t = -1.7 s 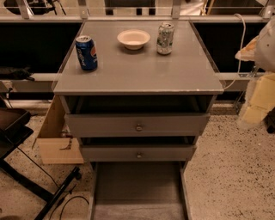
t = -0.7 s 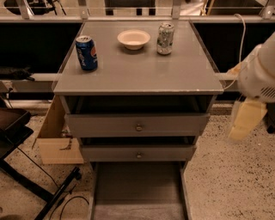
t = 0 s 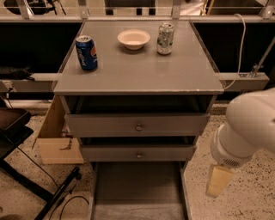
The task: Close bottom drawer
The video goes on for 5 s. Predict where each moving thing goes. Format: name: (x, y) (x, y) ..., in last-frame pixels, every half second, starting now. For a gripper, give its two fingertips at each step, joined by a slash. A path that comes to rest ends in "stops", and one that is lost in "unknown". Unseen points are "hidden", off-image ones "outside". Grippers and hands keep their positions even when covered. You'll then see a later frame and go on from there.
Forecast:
robot gripper with yellow fingers: (211, 196)/(212, 136) (211, 214)/(214, 163) outside outside outside outside outside outside outside outside outside

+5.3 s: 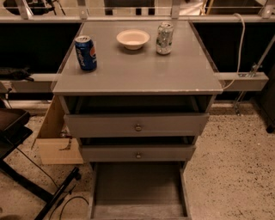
gray wooden drawer: (139, 193) (139, 191) (140, 189) (139, 186) (139, 182) (139, 179) (139, 179) (139, 178) (139, 176) (139, 174) (139, 172)
robot gripper with yellow fingers: outside outside (168, 218)/(168, 218) (165, 218)/(166, 217) (160, 209)/(161, 207) (158, 203)/(159, 200) (159, 202)/(159, 200) (151, 202)/(151, 199) (150, 197)/(151, 195) (153, 191)/(154, 189) (155, 187)/(156, 185)

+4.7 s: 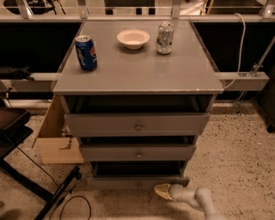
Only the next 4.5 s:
gray wooden drawer: (139, 173) (139, 172) (139, 170) (139, 169) stops
robot gripper with yellow fingers: (154, 189)/(155, 186) (156, 186)/(156, 184) (157, 182)/(158, 180) (159, 179)/(159, 177) (159, 179)/(159, 177) (155, 185)/(161, 176) (157, 185)/(161, 177) (163, 183)/(164, 181) (174, 189)/(176, 186) (200, 198)/(202, 193)

